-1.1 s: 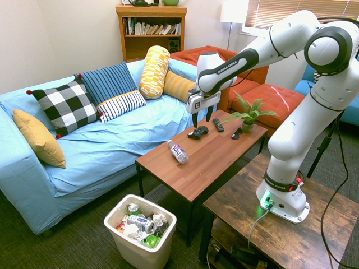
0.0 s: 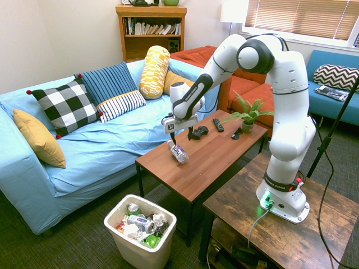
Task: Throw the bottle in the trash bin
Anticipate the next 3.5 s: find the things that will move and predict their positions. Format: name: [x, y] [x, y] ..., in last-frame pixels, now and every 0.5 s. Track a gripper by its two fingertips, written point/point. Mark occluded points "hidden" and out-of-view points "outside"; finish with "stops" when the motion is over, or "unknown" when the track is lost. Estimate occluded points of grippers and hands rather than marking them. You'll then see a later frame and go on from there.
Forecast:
clear plastic water bottle: [178, 152] [178, 152] [178, 152] [166, 163] [153, 174] [143, 185] [143, 199] [144, 213]
robot gripper: [176, 145]/[190, 140] [172, 154]/[185, 149] [172, 155]/[185, 151] [158, 166]/[168, 160] [144, 176]/[152, 170] [134, 185]/[139, 178] [134, 191]/[141, 183] [135, 197]/[143, 188]

